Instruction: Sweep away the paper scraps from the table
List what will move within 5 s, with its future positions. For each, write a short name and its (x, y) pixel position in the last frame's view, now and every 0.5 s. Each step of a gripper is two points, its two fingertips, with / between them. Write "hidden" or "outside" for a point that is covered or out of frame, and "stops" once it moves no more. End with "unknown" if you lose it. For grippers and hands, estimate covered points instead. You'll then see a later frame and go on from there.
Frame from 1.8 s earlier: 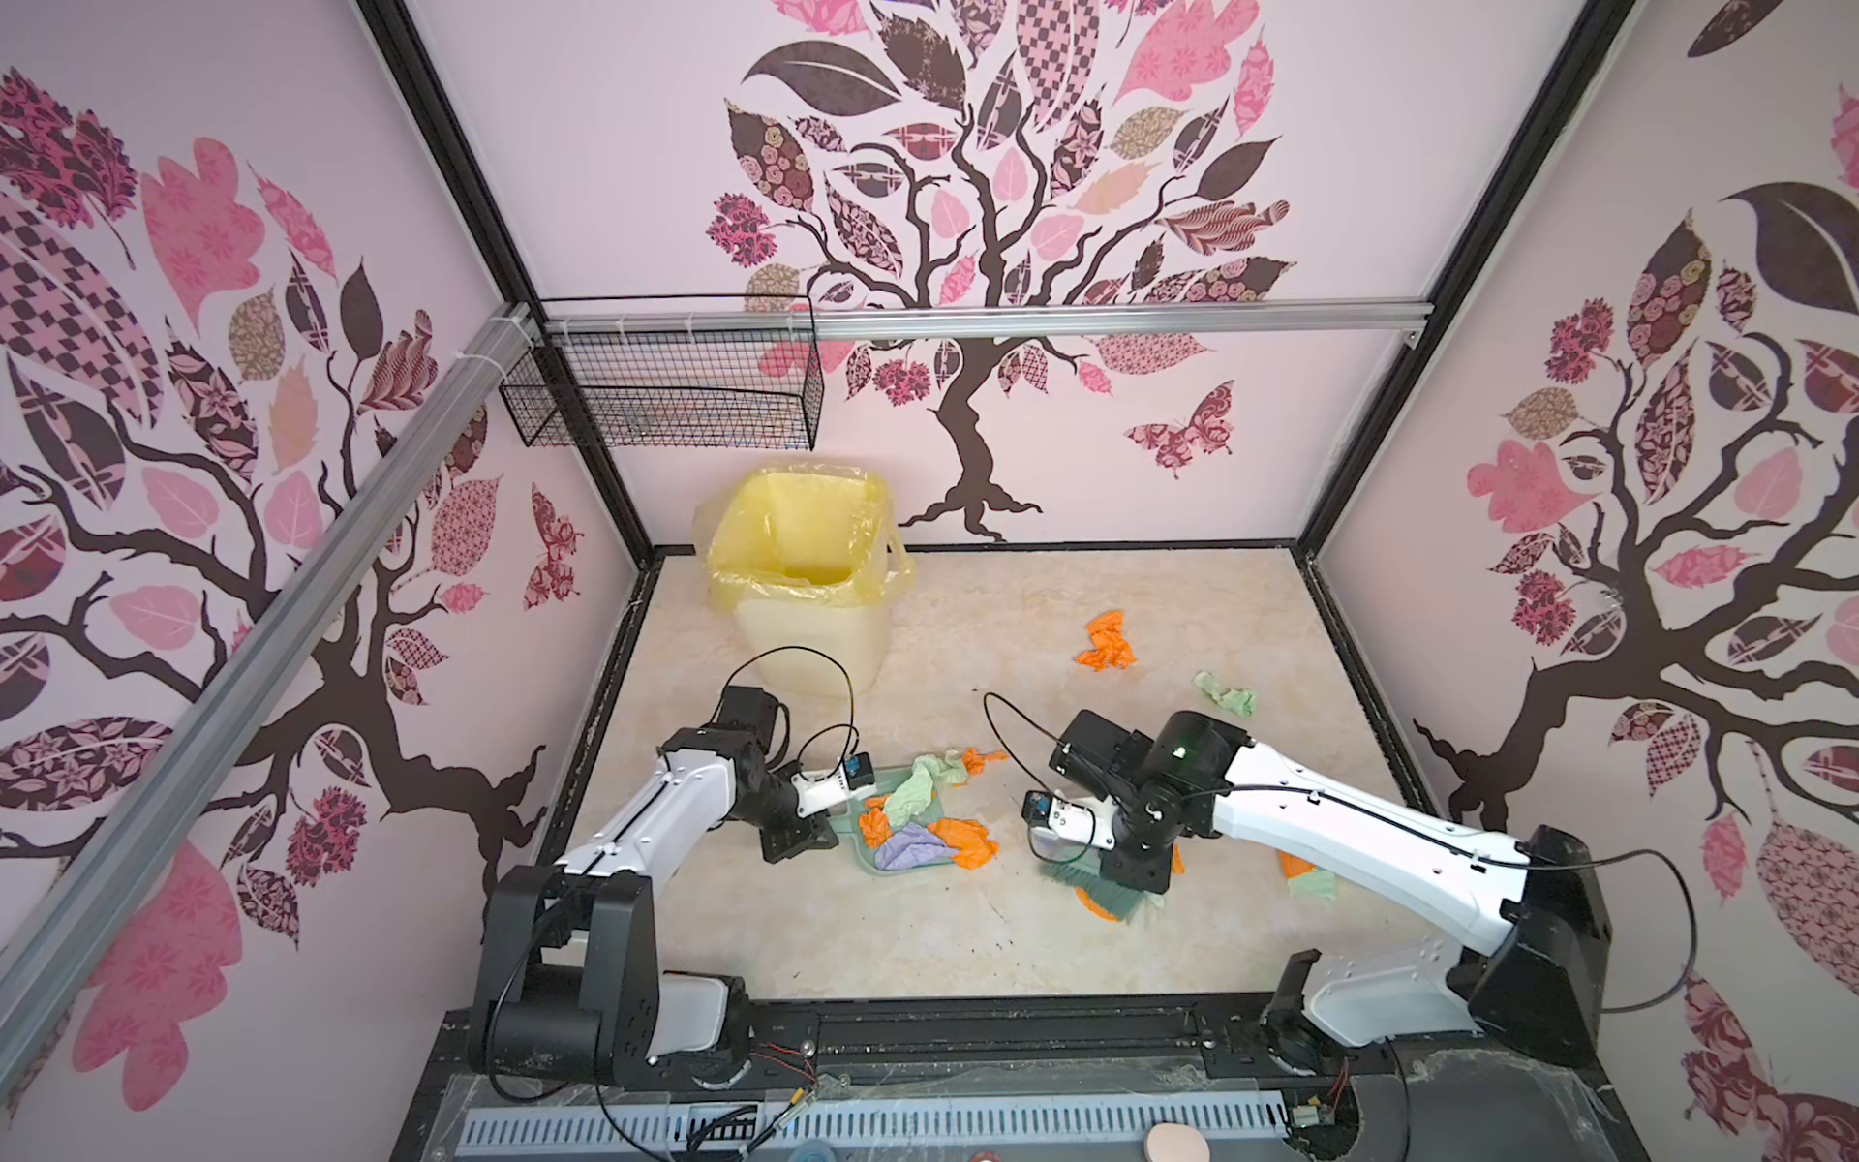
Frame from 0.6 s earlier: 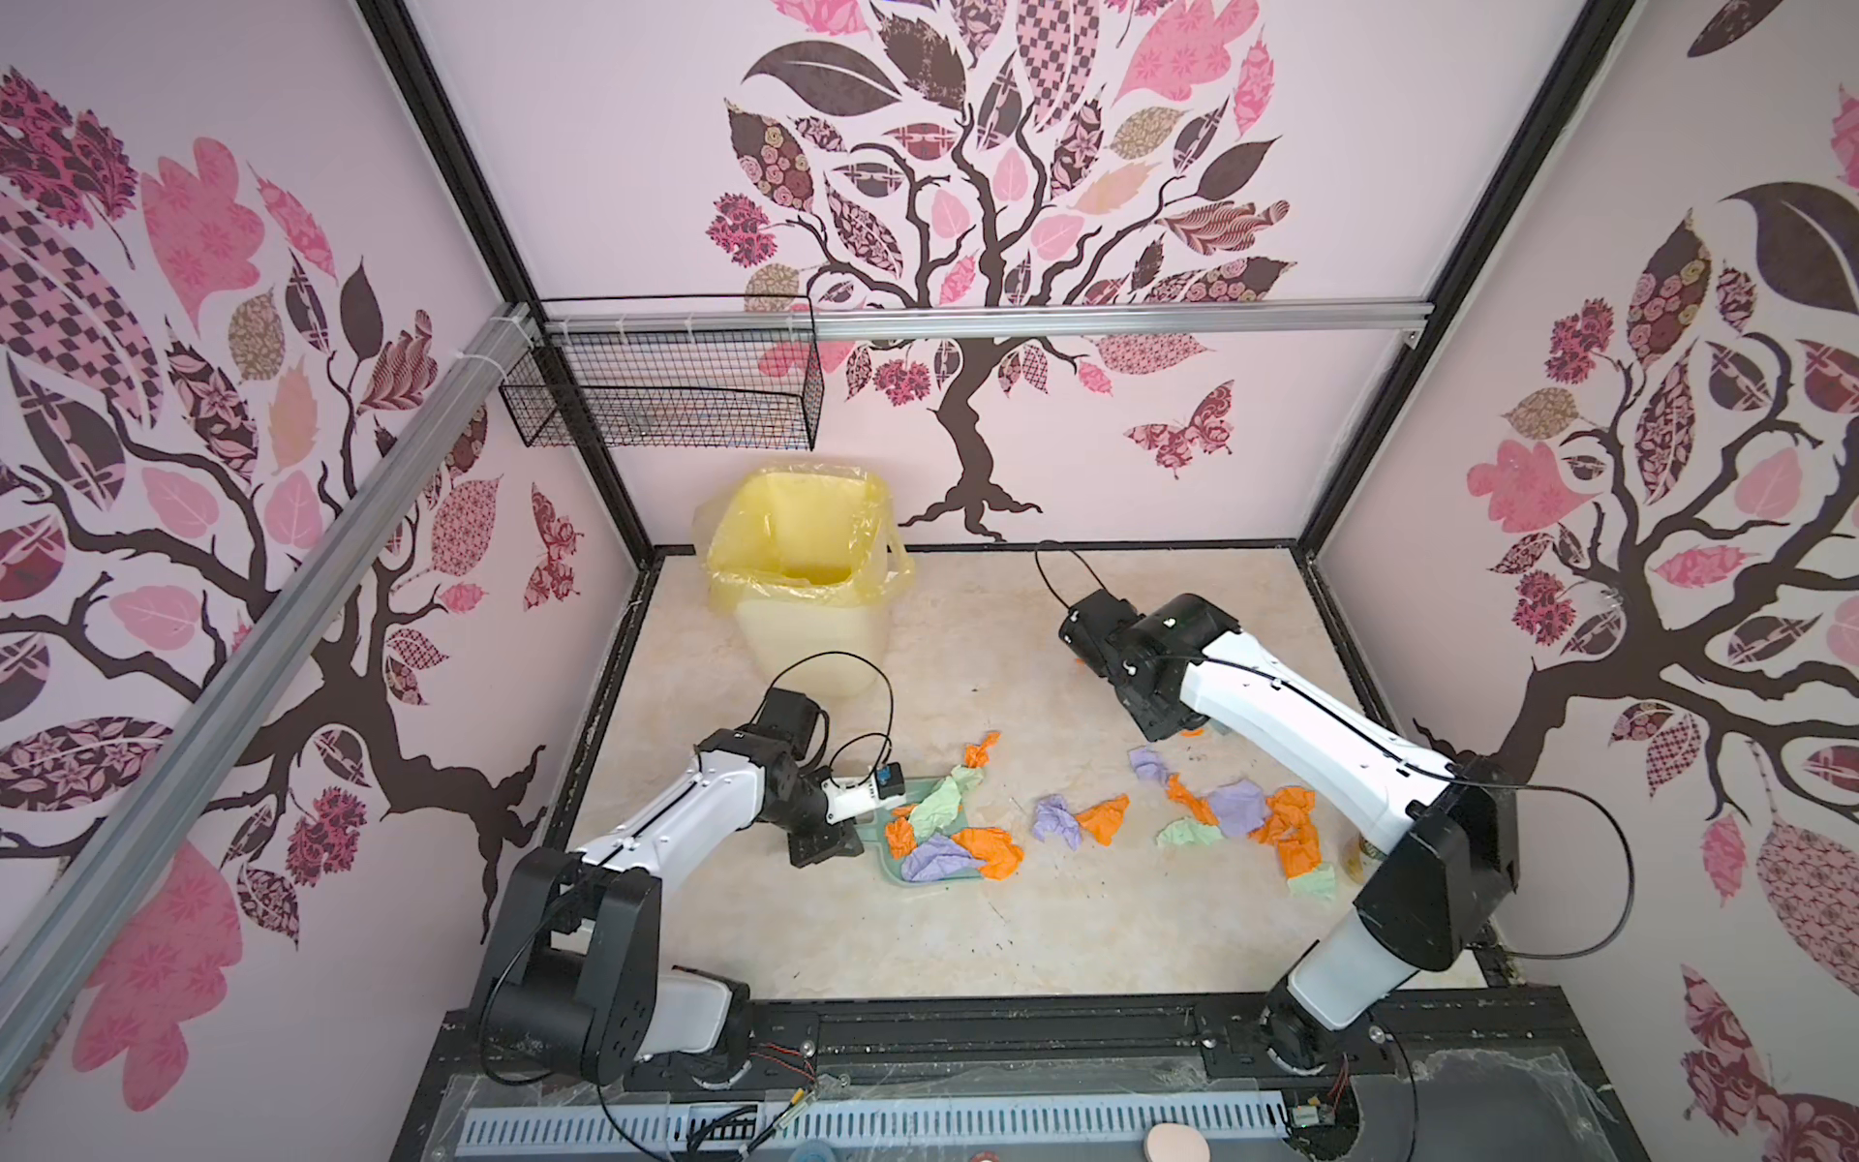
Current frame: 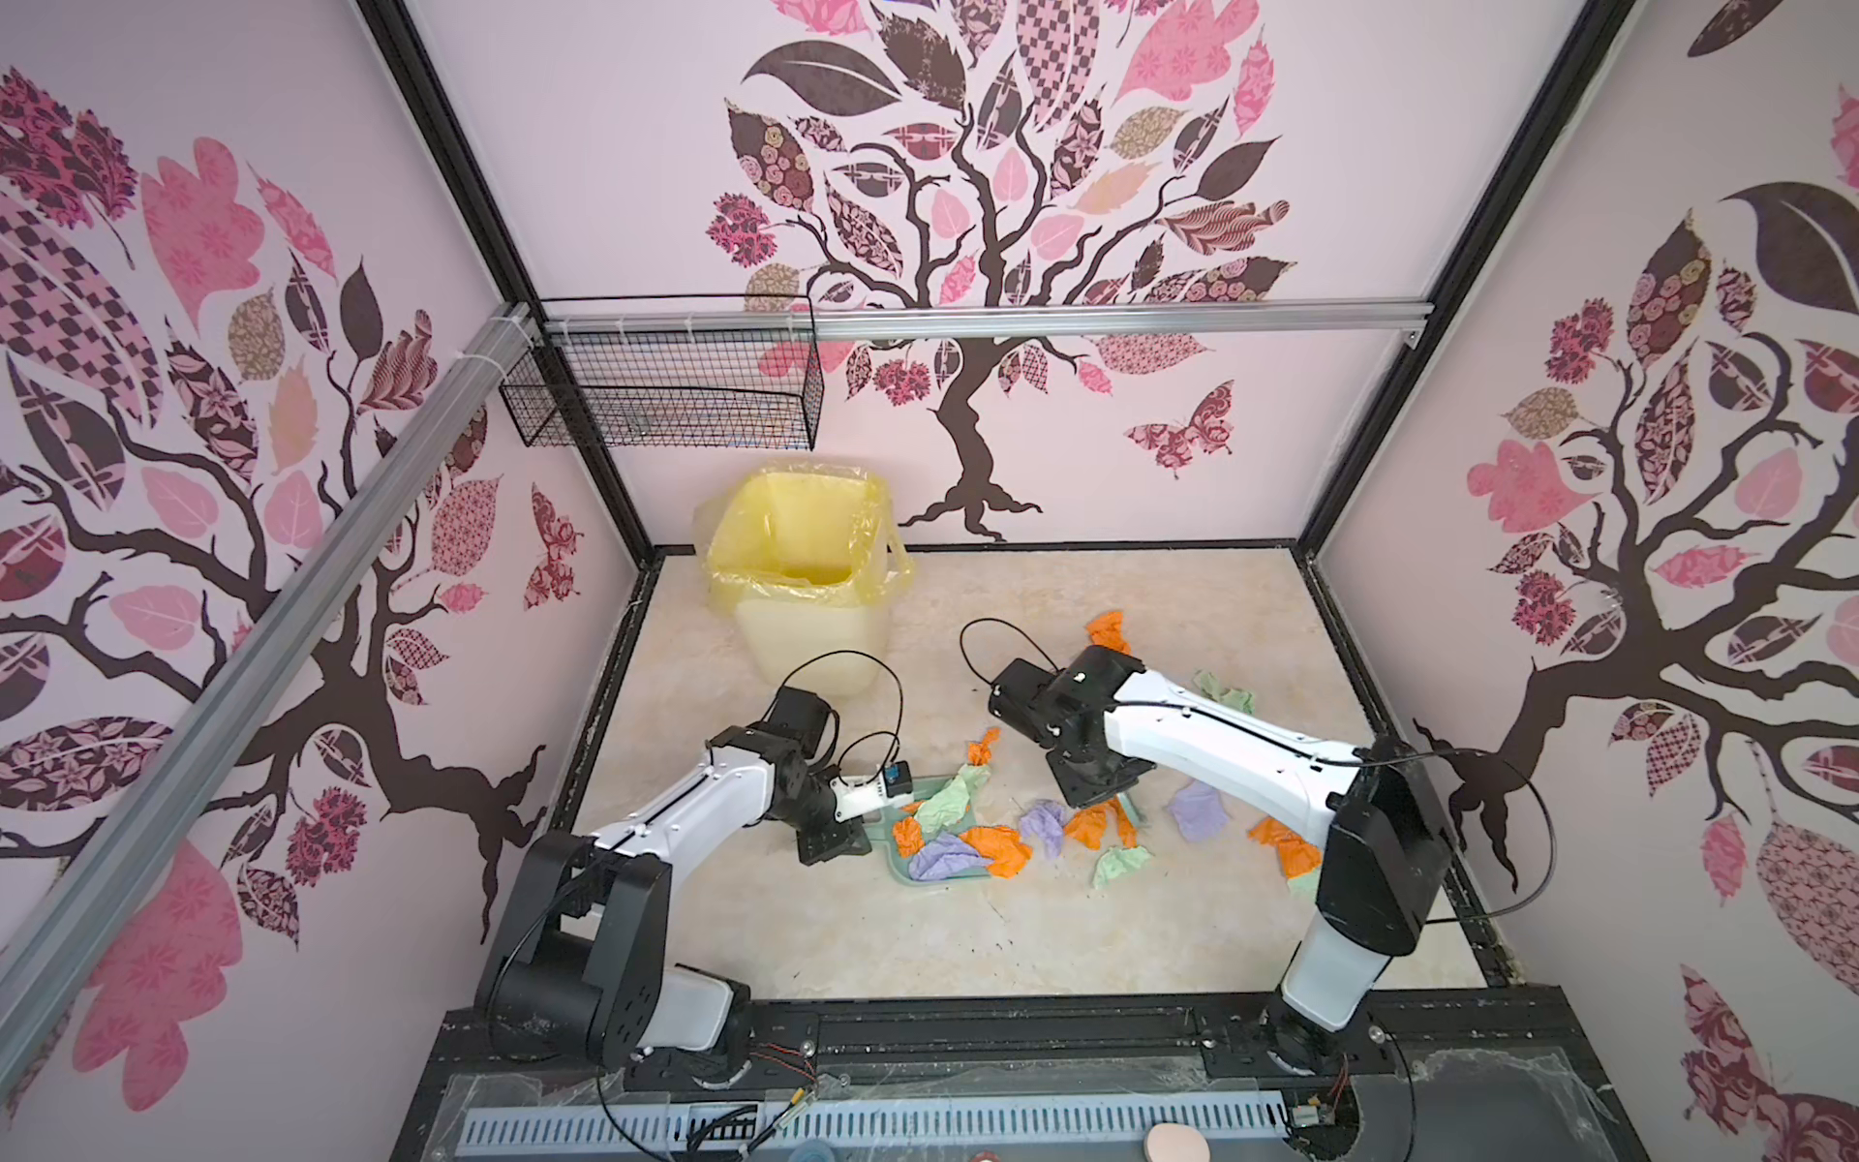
green dustpan: (924, 828) (929, 828) (929, 825) (947, 805) (951, 794) (945, 766) (929, 711) (924, 677) (868, 577) (823, 518) (794, 509)
green hand brush: (1104, 779) (1014, 784) (988, 781) (1011, 781) (1049, 763) (1101, 759) (1133, 770) (1118, 758) (1124, 758) (1120, 770) (1109, 779)
green paper scrap: (944, 802) (944, 802) (932, 793) (941, 767) (952, 754) (952, 718) (936, 657) (927, 627) (873, 530) (827, 475) (804, 474)
purple paper scrap: (944, 857) (929, 851) (929, 848) (932, 822) (948, 812) (944, 787) (931, 736) (924, 712) (880, 608) (840, 546) (809, 538)
orange paper scrap: (996, 848) (973, 842) (956, 834) (956, 810) (974, 795) (974, 763) (963, 703) (956, 674) (908, 570) (866, 510) (842, 513)
orange paper scrap: (906, 834) (903, 828) (900, 825) (915, 796) (919, 789) (914, 762) (898, 707) (886, 686) (840, 586) (803, 529) (777, 519)
purple paper scrap: (1043, 825) (988, 828) (973, 822) hidden hidden hidden hidden hidden hidden hidden hidden
orange paper scrap: (1086, 825) (1008, 842) (976, 845) (970, 834) (989, 810) (992, 780) (983, 724) (973, 700) (925, 592) (882, 528) (855, 531)
long orange paper scrap: (1121, 819) (1017, 834) (985, 837) (982, 822) (998, 799) (1003, 765) (997, 733) (988, 822) (942, 826) (924, 828) (924, 828)
green paper scrap: (1121, 863) (1078, 877) stops
robot's left gripper: (862, 831)/(865, 849) (865, 831)/(868, 849) (867, 831)/(870, 849) (883, 810)/(888, 828) (888, 799)/(893, 817) (882, 779)/(888, 797) (854, 716)/(859, 736) (842, 687)/(846, 707) (798, 576)/(805, 595) (755, 534)/(764, 550) (691, 532)/(702, 547)
robot's right gripper: (1108, 782)/(1115, 778) (1009, 792)/(1017, 789) (977, 787)/(985, 783) (991, 783)/(1000, 780) (1032, 758)/(1040, 755) (1115, 746)/(1124, 744) (1127, 772)/(1136, 770) (1123, 766)/(1132, 764) (1139, 768)/(1148, 766) (1125, 771)/(1133, 769) (1117, 782)/(1125, 780)

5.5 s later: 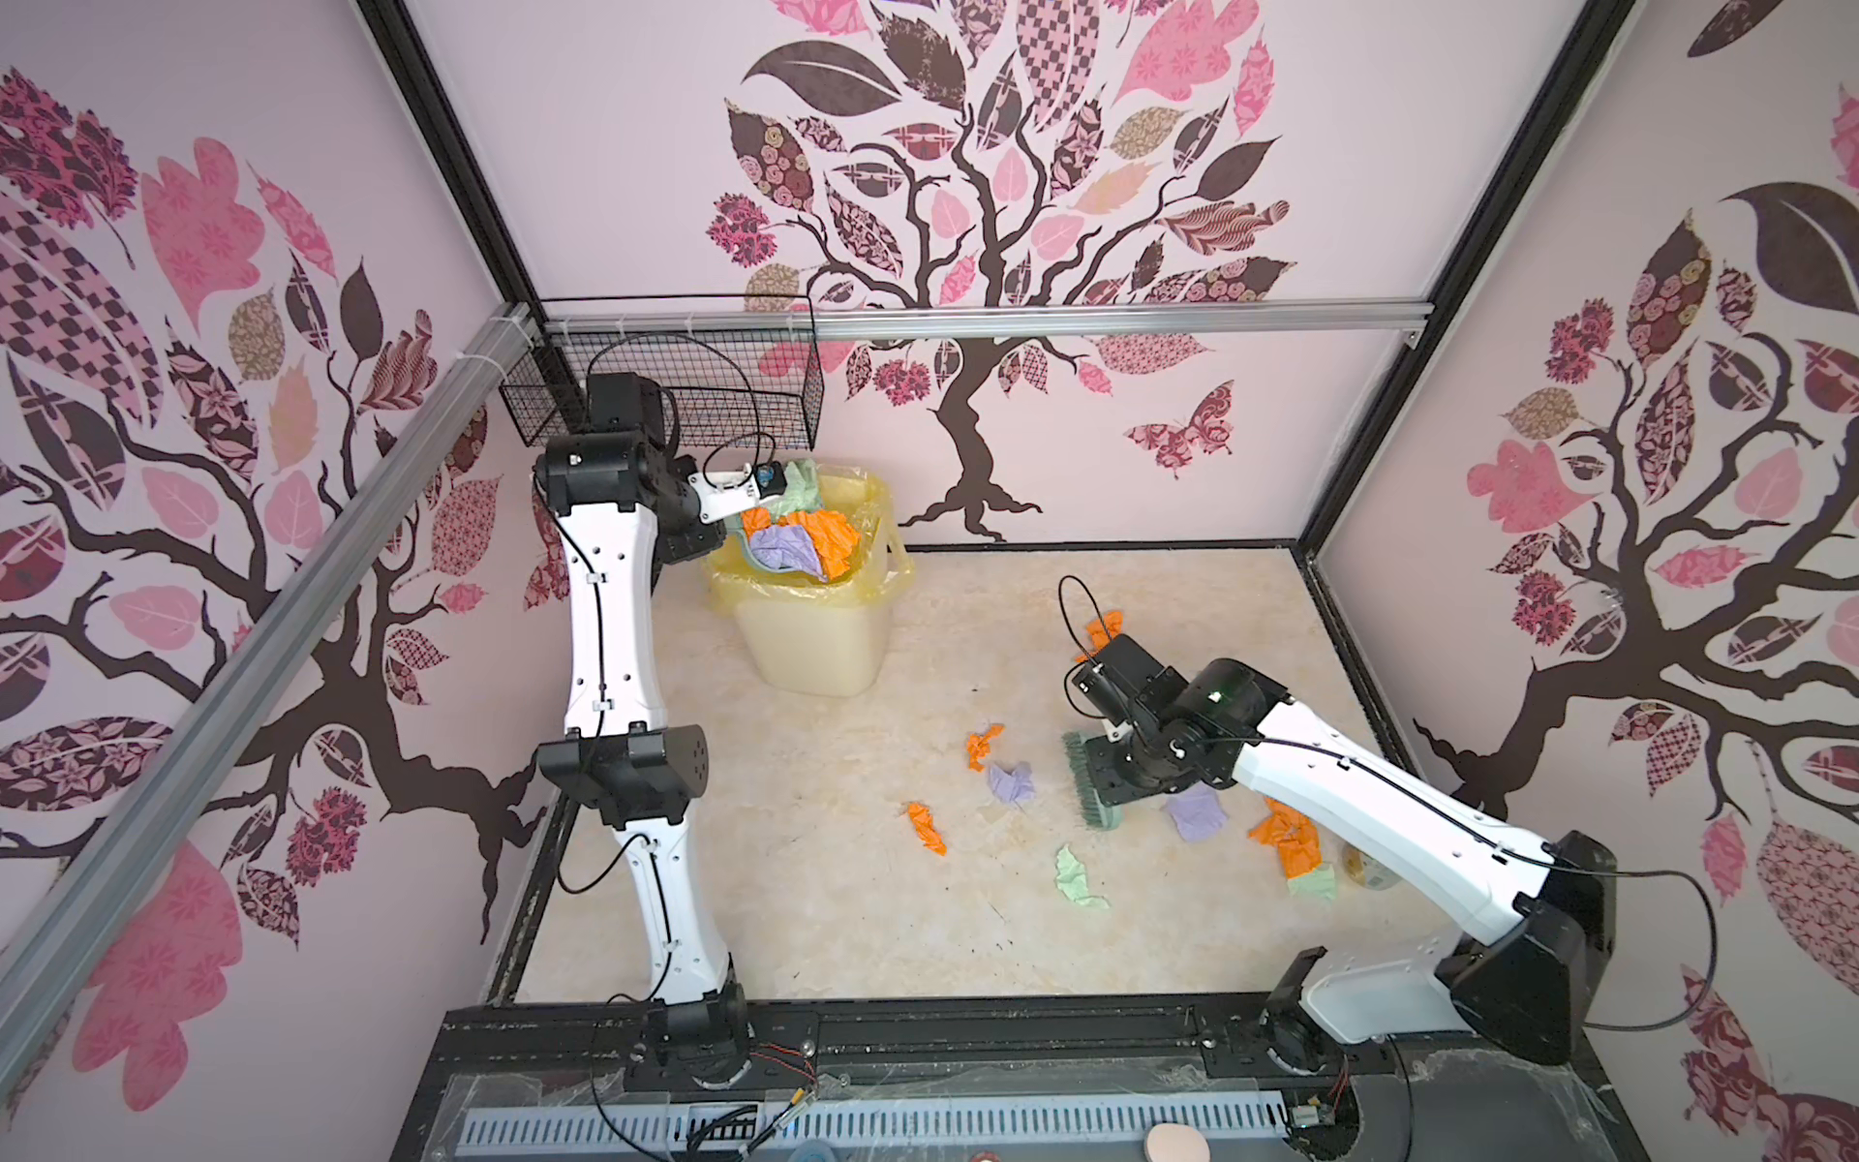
green dustpan: (773, 514) (744, 500) (747, 474) (788, 668) (818, 798) (831, 831) (840, 822) stops
green hand brush: (1098, 779) (1104, 790) (1101, 779) (1025, 771) (962, 781) (921, 816) (985, 816) (1034, 755) (1011, 705) (1044, 717) (1085, 646)
orange paper scrap: (979, 747) (979, 747) (979, 747) hidden hidden hidden (979, 747) (990, 729) (1005, 721) (1044, 740) (1066, 755)
long orange paper scrap: (924, 828) (924, 828) (924, 828) (924, 828) (924, 828) hidden hidden (1057, 799) (1055, 797) (1061, 805) (1068, 815)
small purple paper scrap: (1008, 781) (1008, 781) (1008, 781) (1008, 781) (1008, 781) hidden hidden (1063, 764) (1059, 760) (1080, 763) (1097, 767)
robot's left gripper: (699, 515)/(705, 535) (674, 480)/(677, 502) (654, 476)/(662, 502) (712, 695)/(718, 718) (740, 824)/(746, 846) (757, 844)/(763, 864) (766, 839)/(774, 858) (770, 837)/(778, 854) stops
robot's right gripper: (1108, 780)/(1115, 778) (1112, 793)/(1120, 791) (1113, 782)/(1121, 780) (1094, 746)/(1102, 744) (959, 804)/(964, 804) (943, 810)/(948, 811) (1013, 803)/(1019, 802) (1050, 745)/(1057, 744) (1010, 656)/(1015, 659) (1059, 720)/(1064, 723) (1104, 672)/(1111, 674)

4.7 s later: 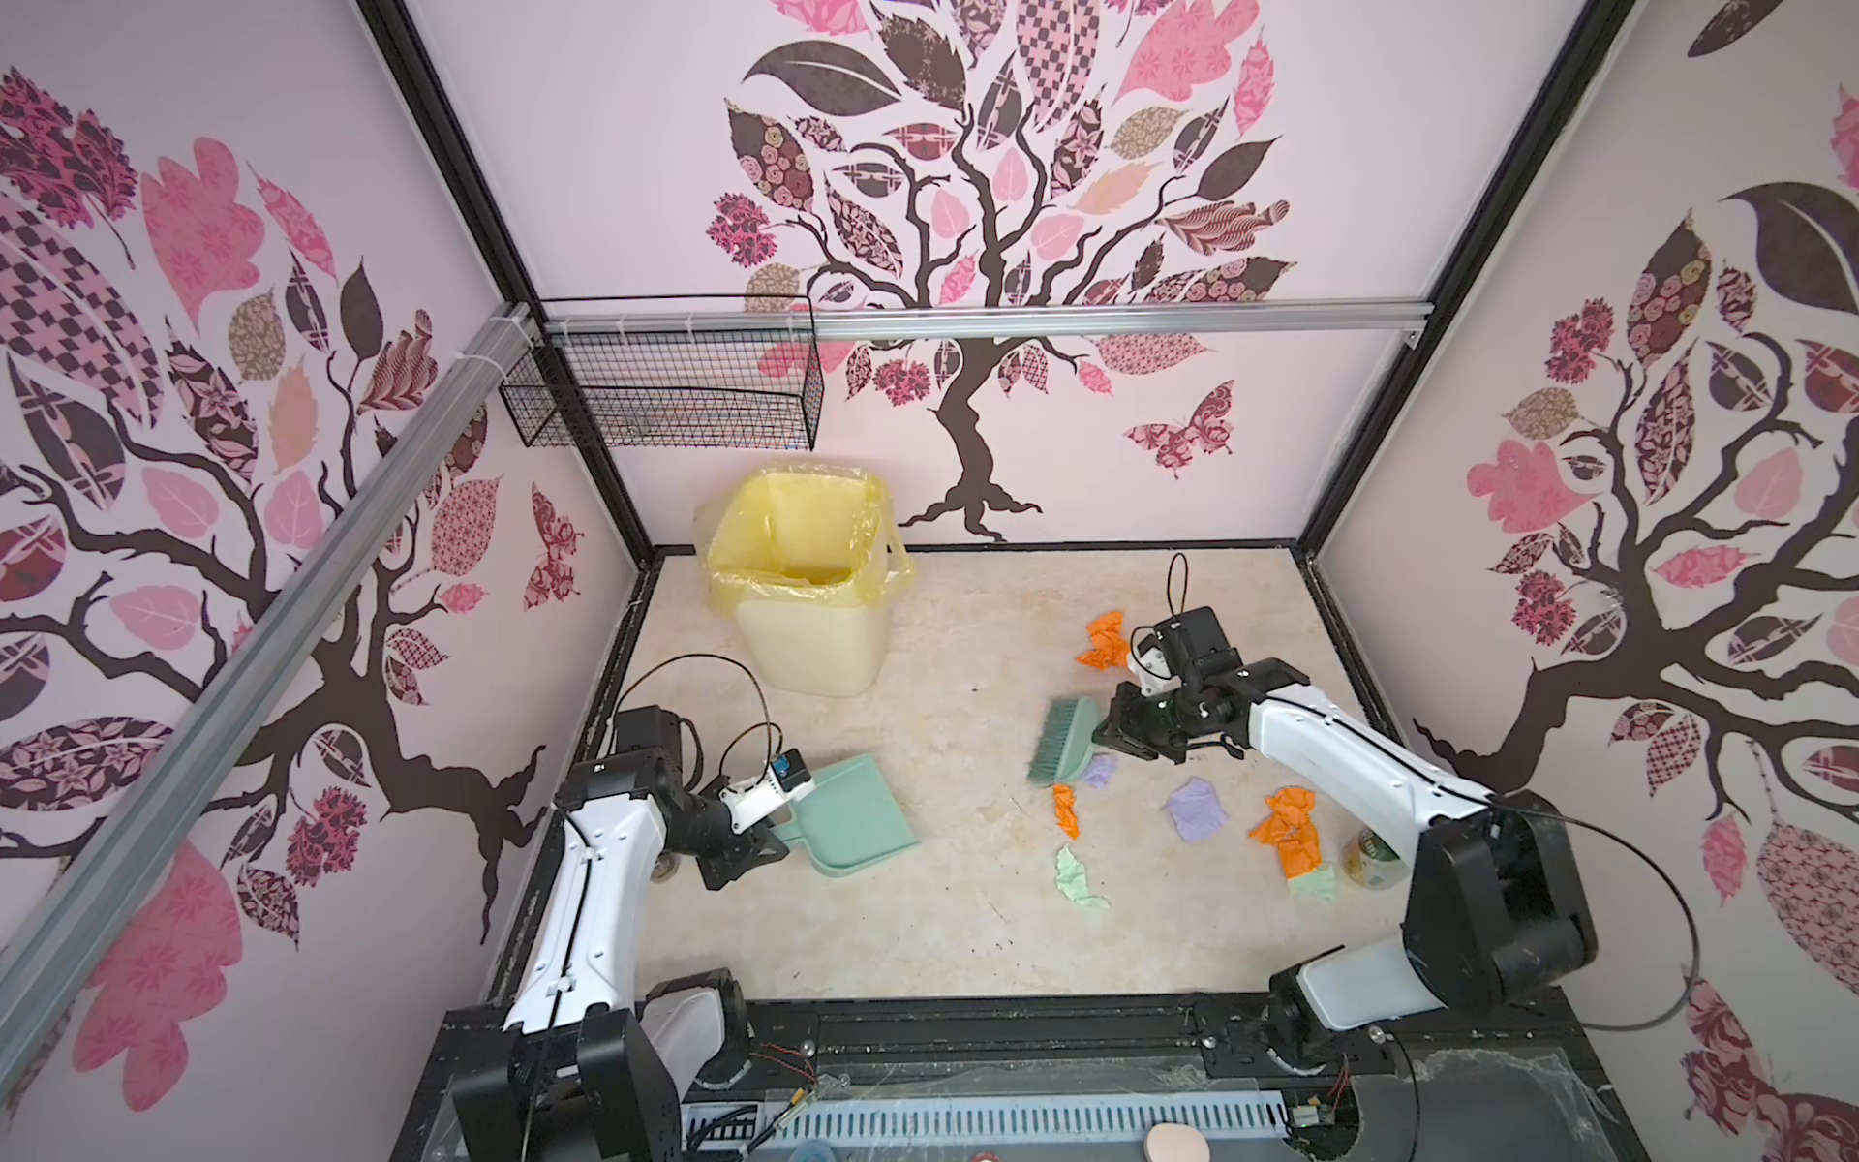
green dustpan: (842, 816) (856, 815) (863, 823) (863, 826) (863, 828) (878, 834) (909, 829) (930, 808) (952, 813) (973, 819) (987, 819)
green hand brush: (1072, 738) (1097, 609) (1122, 596) (1098, 655) (1083, 738) (1139, 758) (1228, 690) (1217, 697) (1164, 729) (1135, 762) (1098, 780)
orange paper scrap: (1066, 755) (1066, 755) (1066, 755) (1066, 755) (1066, 755) hidden (1040, 776) stops
long orange paper scrap: (1066, 810) (1069, 816) (1069, 816) (1069, 816) (1070, 823) (1070, 834) (1066, 834) (1066, 834) (1066, 834) (1055, 837) (1027, 845)
small purple paper scrap: (1095, 767) (1098, 767) (1098, 767) (1098, 767) (1098, 767) hidden (1092, 810) (1092, 810) (1092, 810) (1074, 811) (1028, 813)
large orange paper scrap: (1104, 642) (1104, 642) (1102, 644) (1095, 654) hidden hidden (1104, 776) (1104, 776) (1104, 777) (1092, 789) (1062, 815)
green paper scrap: hidden (1226, 694) (1226, 694) hidden hidden (1226, 694) hidden hidden hidden hidden (1089, 799)
small orange paper scrap: hidden (1188, 726) (1188, 726) (1188, 726) (1188, 726) (1188, 726) (1188, 726) (1188, 726) (1173, 755) (1151, 799) (1137, 829)
small orange paper scrap: hidden hidden hidden hidden hidden hidden (1130, 790) (1130, 790) (1130, 790) (1112, 801) (1069, 829)
robot's left gripper: (773, 835)/(781, 853) (787, 830)/(794, 848) (792, 835)/(798, 853) (793, 836)/(799, 853) (794, 840)/(801, 858) (807, 844)/(812, 864) (848, 824)/(852, 842) (870, 808)/(875, 825) (892, 812)/(896, 830) (913, 816)/(917, 834) (922, 816)/(926, 835)
robot's right gripper: (1091, 738)/(1097, 741) (1125, 571)/(1132, 572) (1137, 580)/(1142, 575) (1105, 633)/(1108, 627) (1099, 710)/(1101, 703) (1120, 722)/(1124, 715) (1283, 685)/(1291, 682) (1234, 682)/(1239, 677) (1171, 730)/(1176, 725) (1133, 759)/(1139, 755) (1086, 773)/(1093, 771)

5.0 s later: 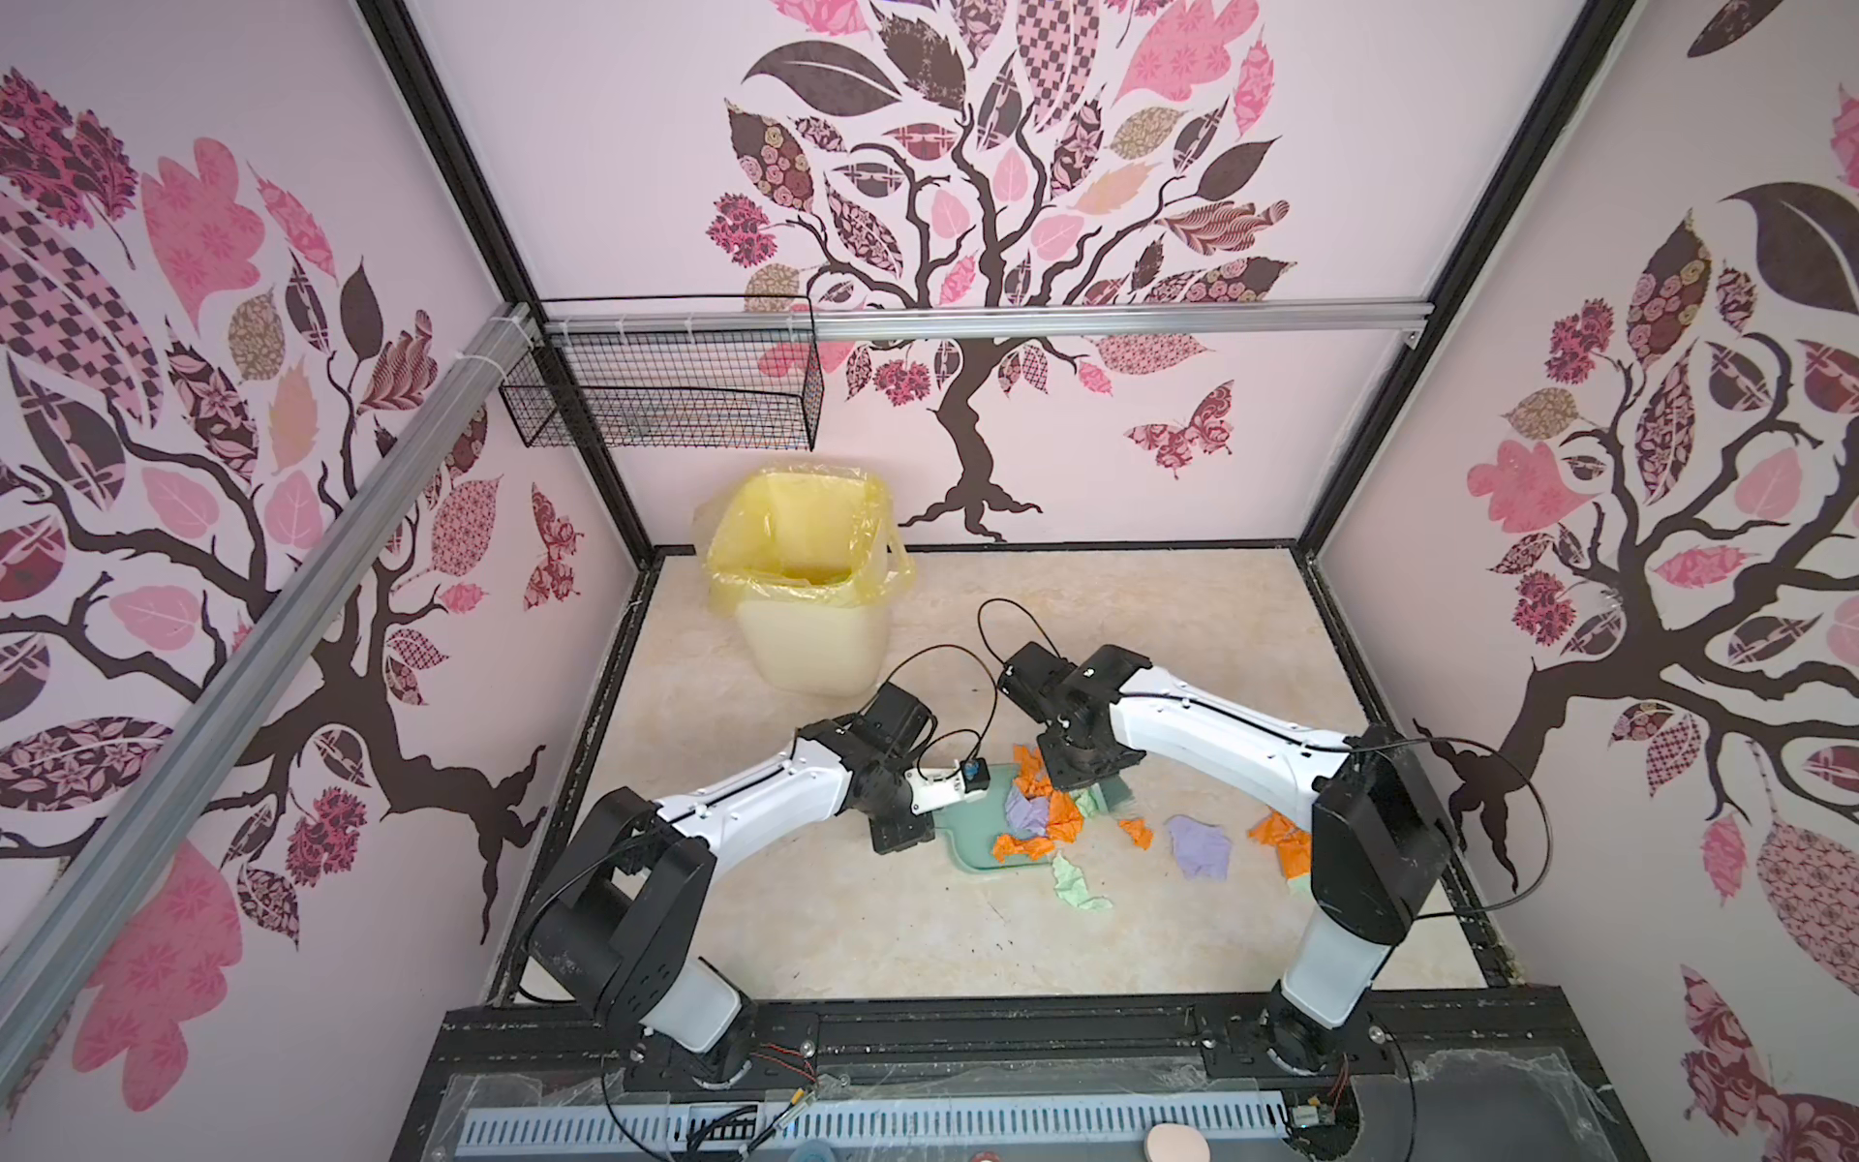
green dustpan: (988, 819) (990, 816) (993, 810) (994, 799) (976, 775) (933, 703) (871, 600) (811, 542) (772, 524) (752, 515) (738, 494)
green hand brush: (1095, 781) (1040, 779) (1062, 762) (1123, 738) (1165, 756) (1155, 767) (1152, 768) (1149, 771) (1146, 779) stops
orange paper scrap: (1028, 767) (993, 758) (993, 752) (992, 742) (968, 714) (924, 640) (861, 546) (795, 495) (753, 476) (766, 467) (780, 447)
long orange paper scrap: (1025, 845) (999, 851) (1001, 848) (1002, 838) (973, 817) (923, 746) (868, 642) (815, 579) (776, 561) (764, 557) hidden
small purple paper scrap: (1025, 813) (976, 822) (982, 818) (987, 806) (959, 782) (912, 713) (858, 616) (801, 558) (759, 539) (762, 532) hidden
large orange paper scrap: (1060, 816) (1017, 834) (1017, 830) (1021, 820) (998, 800) (953, 726) (898, 620) (841, 559) (801, 544) (799, 540) hidden
green paper scrap: (1089, 799) (1037, 816) (1037, 812) (1035, 800) (1015, 777) (976, 704) (922, 600) (860, 537) (817, 525) hidden hidden
small orange paper scrap: (1066, 831) (1034, 848) (1036, 847) (1042, 841) (1022, 824) (1003, 786) (1005, 755) stops
robot's left gripper: (923, 816)/(926, 835) (927, 811)/(931, 829) (931, 810)/(936, 828) (935, 802)/(940, 820) (903, 766)/(907, 787) (850, 725)/(853, 747) (788, 608)/(794, 628) (728, 557)/(737, 574) (692, 537)/(701, 554) (679, 507)/(684, 527) (662, 464)/(665, 487)
robot's right gripper: (1082, 773)/(1089, 770) (1030, 785)/(1037, 783) (1045, 773)/(1053, 771) (1139, 724)/(1149, 723) (1170, 757)/(1179, 756) (1155, 759)/(1163, 758) (1153, 763)/(1162, 762) (1149, 765)/(1157, 764) (1149, 780)/(1157, 778) stops

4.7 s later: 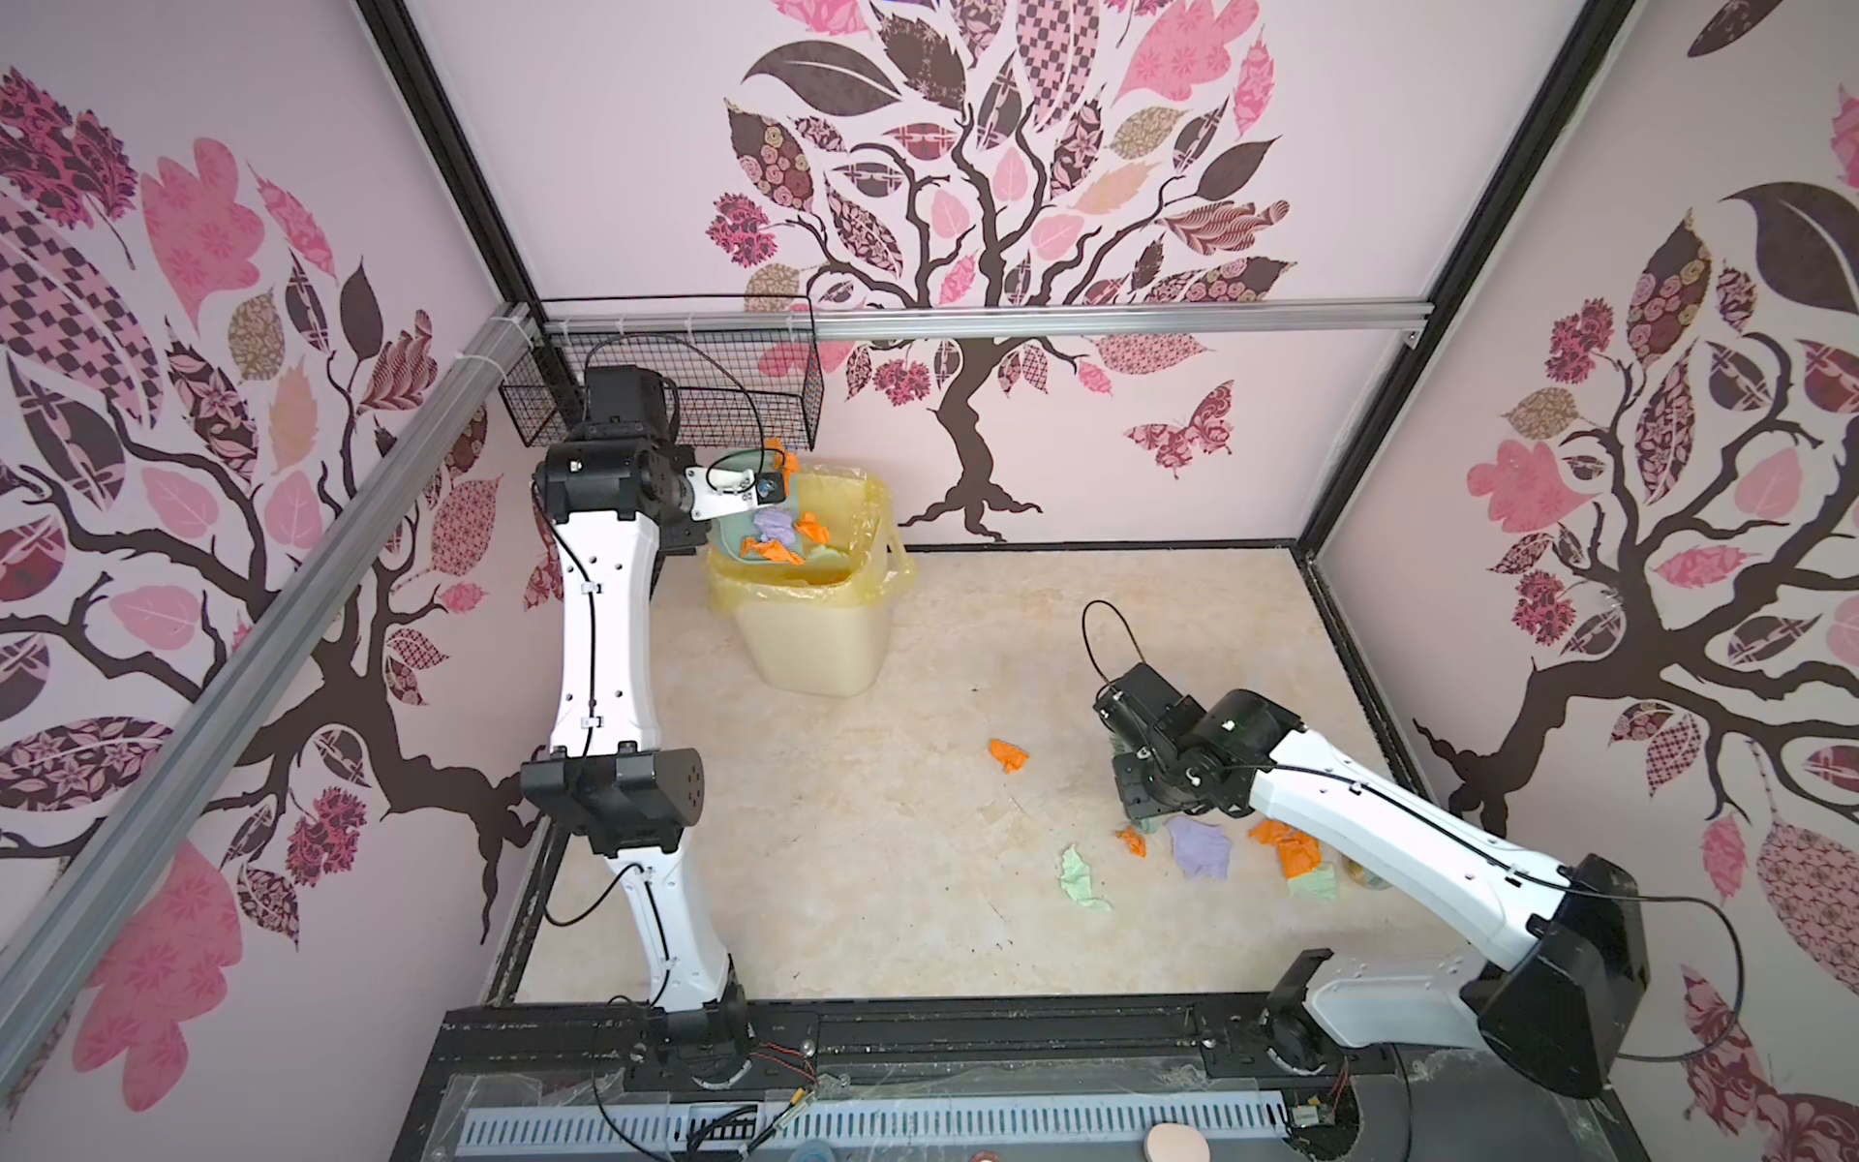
green dustpan: (747, 508) (732, 484) (726, 498) (725, 503) (729, 482) (752, 432) (793, 575) (841, 702) (855, 713) stops
green hand brush: (1142, 790) (1142, 790) (1142, 790) (1141, 791) (1139, 793) (1131, 773) (1014, 707) (1001, 710) (1040, 758) (1030, 770) (1055, 780)
orange paper scrap: (781, 462) (779, 438) (780, 458) (789, 491) (808, 527) hidden hidden hidden hidden hidden hidden
small orange paper scrap: (1133, 842) (1130, 842) (1128, 841) (1126, 839) (1124, 837) (1119, 832) (1098, 828) (1095, 828) (1095, 828) (1095, 828) hidden
robot's left gripper: (679, 494)/(682, 515) (657, 459)/(660, 482) (655, 492)/(655, 515) (646, 475)/(642, 498) (653, 458)/(646, 480) (677, 411)/(671, 434) (695, 576)/(701, 602) (765, 732)/(774, 754) (782, 735)/(790, 755) stops
robot's right gripper: (1144, 788)/(1152, 786) (1141, 788)/(1150, 786) (1141, 787)/(1149, 785) (1140, 787)/(1148, 785) (1137, 791)/(1145, 789) (1137, 788)/(1145, 786) (1035, 704)/(1041, 703) (1020, 709)/(1026, 712) (1058, 772)/(1064, 774) (1063, 772)/(1068, 771) (1069, 861)/(1073, 857)

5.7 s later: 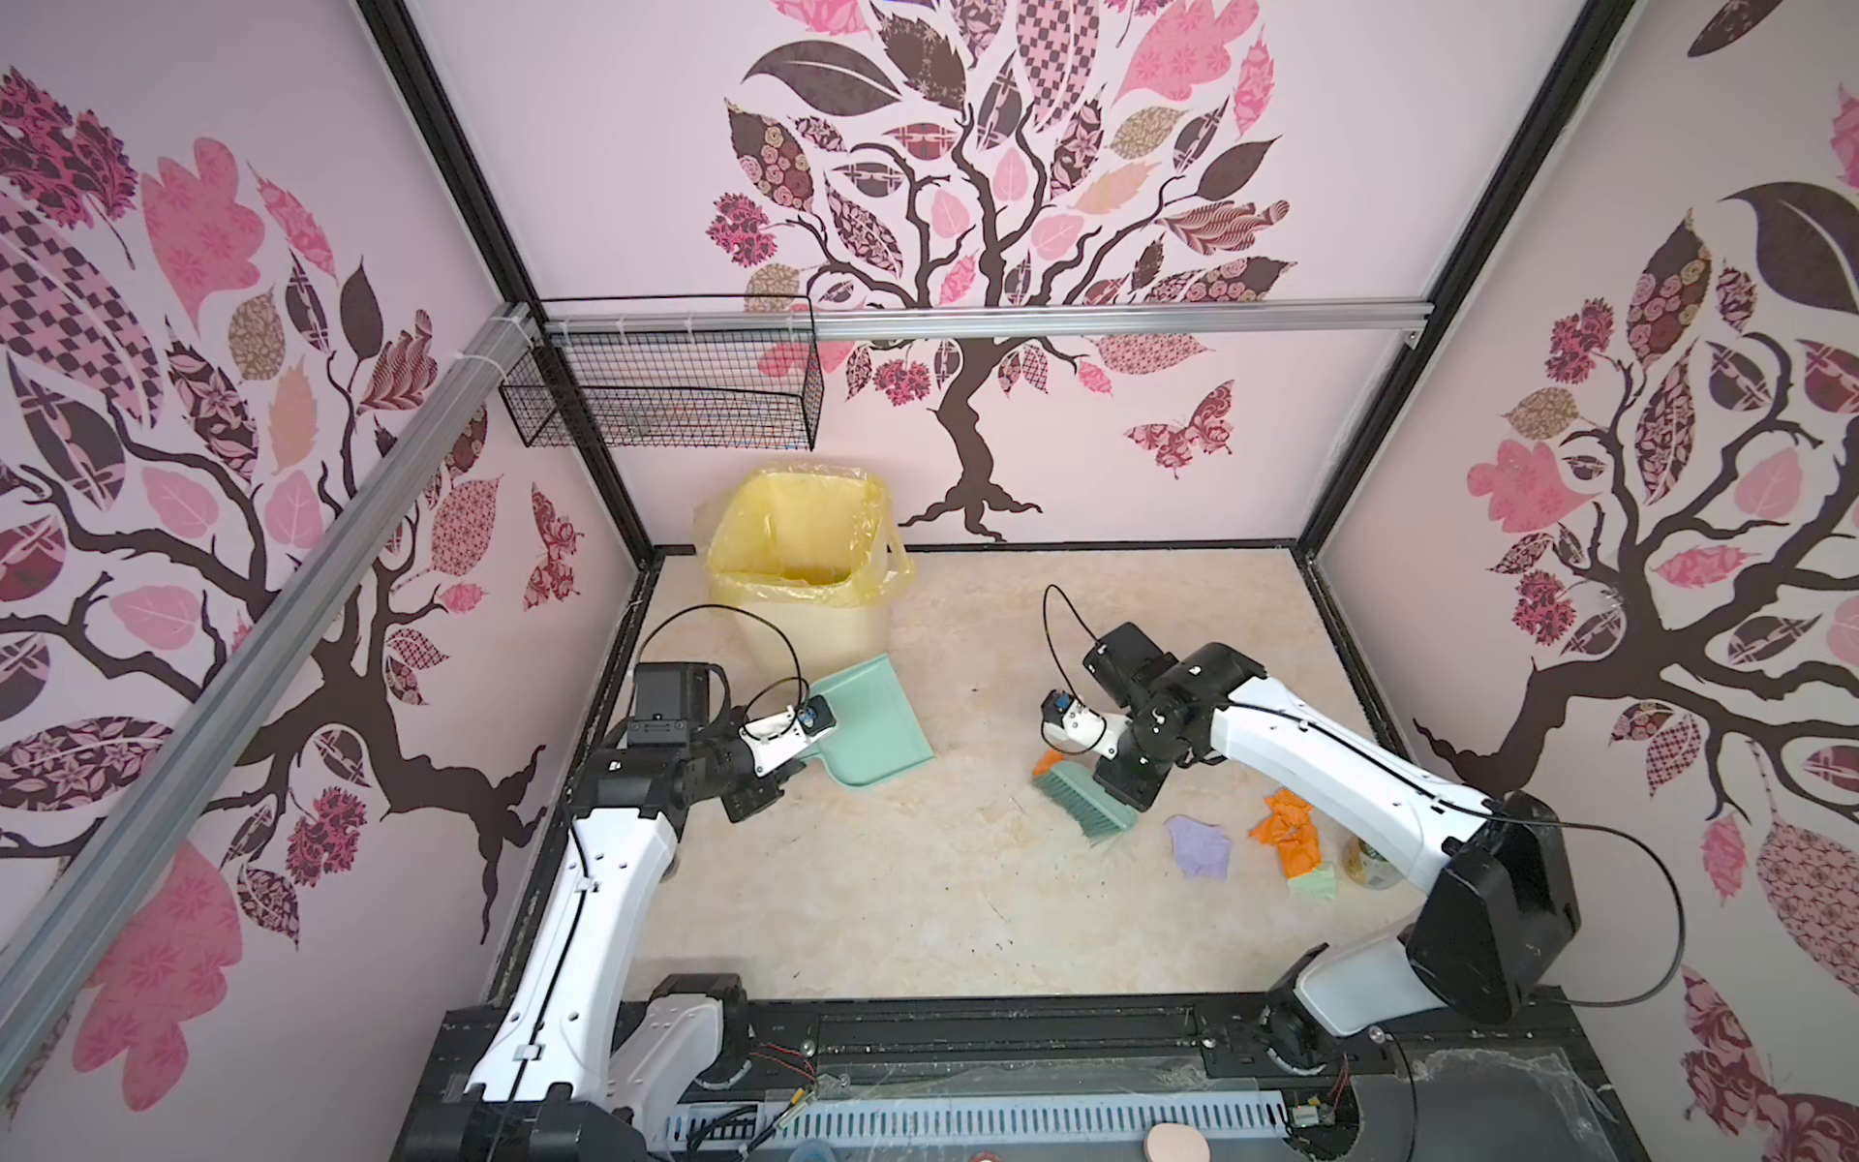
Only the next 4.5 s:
green hand brush: (1089, 793) (1132, 744) (1201, 704) (1274, 754) (1302, 802) (1290, 845) (1185, 834) (1198, 775) (1273, 795) (1252, 816)
large purple paper scrap: (1197, 845) (1197, 845) (1197, 845) (1197, 845) (1197, 845) (1197, 845) (1127, 866) (1095, 880) stops
large orange paper scrap: (1287, 831) (1287, 831) (1287, 831) (1287, 831) (1286, 833) (1281, 842) (1159, 842) (1112, 828) stops
green paper scrap: (1313, 880) (1313, 880) (1313, 880) (1313, 880) (1312, 881) (1307, 886) (1191, 874) (1142, 857) stops
robot's left gripper: (789, 745)/(798, 764) (793, 742)/(802, 761) (799, 741)/(807, 760) (807, 744)/(815, 764) (811, 748)/(819, 767) (811, 751)/(818, 770) (810, 752)/(817, 772) (809, 758)/(816, 777) (808, 760)/(816, 779) (814, 790)/(821, 810)
robot's right gripper: (1110, 791)/(1113, 785) (1146, 816)/(1150, 809) (1218, 695)/(1227, 693) (1299, 755)/(1309, 755) (1300, 787)/(1309, 788) (1273, 828)/(1282, 829) (1181, 812)/(1189, 812) (1176, 753)/(1185, 754) (1278, 777)/(1287, 777) (1202, 808)/(1210, 807)

